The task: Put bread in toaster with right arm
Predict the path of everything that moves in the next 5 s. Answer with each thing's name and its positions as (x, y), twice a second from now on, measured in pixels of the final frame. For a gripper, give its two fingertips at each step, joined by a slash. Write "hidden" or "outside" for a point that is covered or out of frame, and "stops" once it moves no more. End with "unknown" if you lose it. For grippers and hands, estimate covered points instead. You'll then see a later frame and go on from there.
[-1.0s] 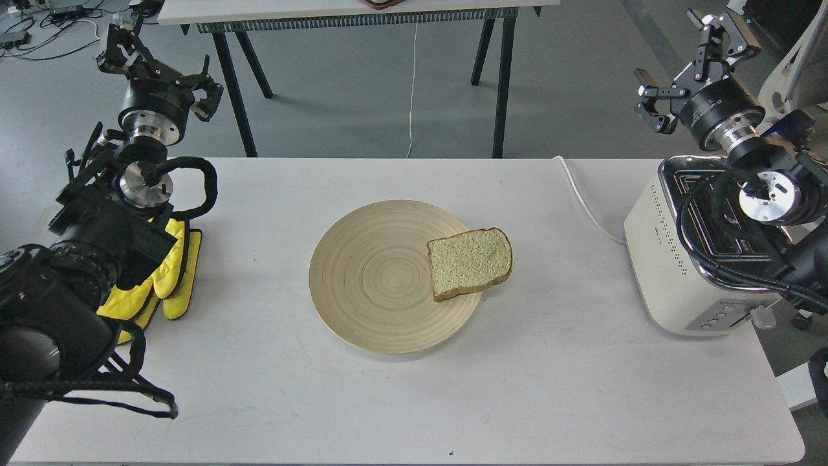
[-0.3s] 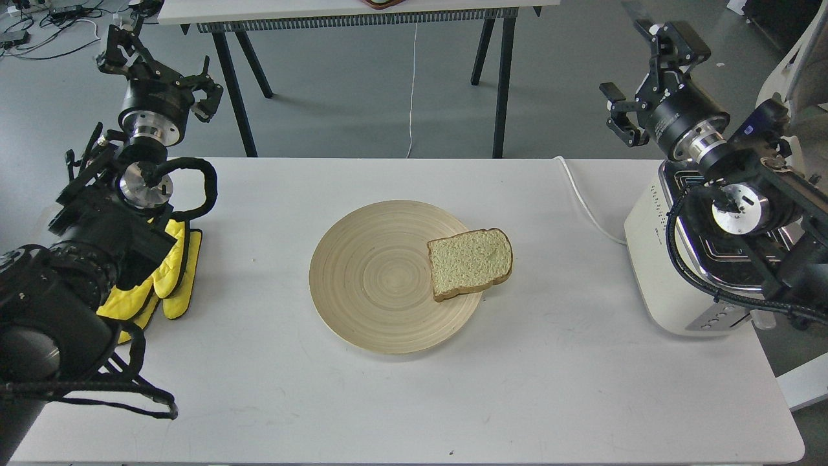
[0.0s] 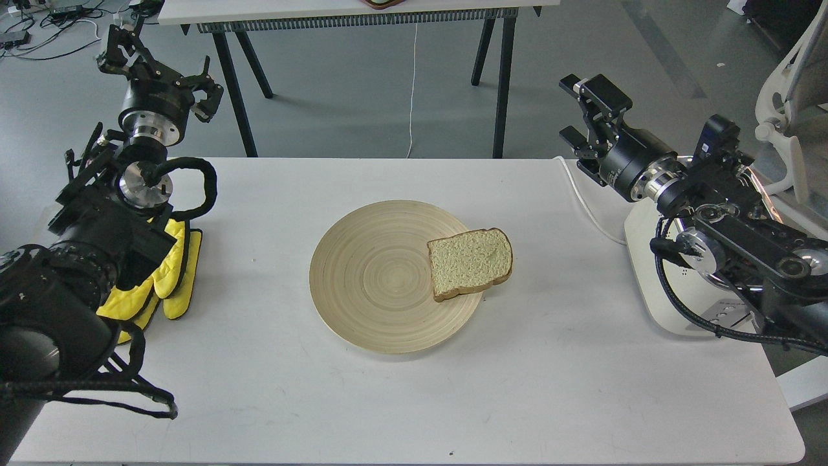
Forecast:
slice of bread: (468, 263) (468, 263) (463, 265) (455, 266) (462, 248) (567, 177) (721, 160) (748, 174) (741, 195) (712, 214) (712, 216)
robot's right gripper: (565, 86)/(566, 130) (495, 211)/(522, 229) (484, 234)/(504, 245) (477, 247)/(492, 255) (482, 240)/(486, 242) (585, 143)/(590, 146) (777, 127)/(785, 127) (784, 149)/(792, 149) (772, 172)/(788, 172) (698, 151)/(745, 153) (650, 24)/(651, 73)

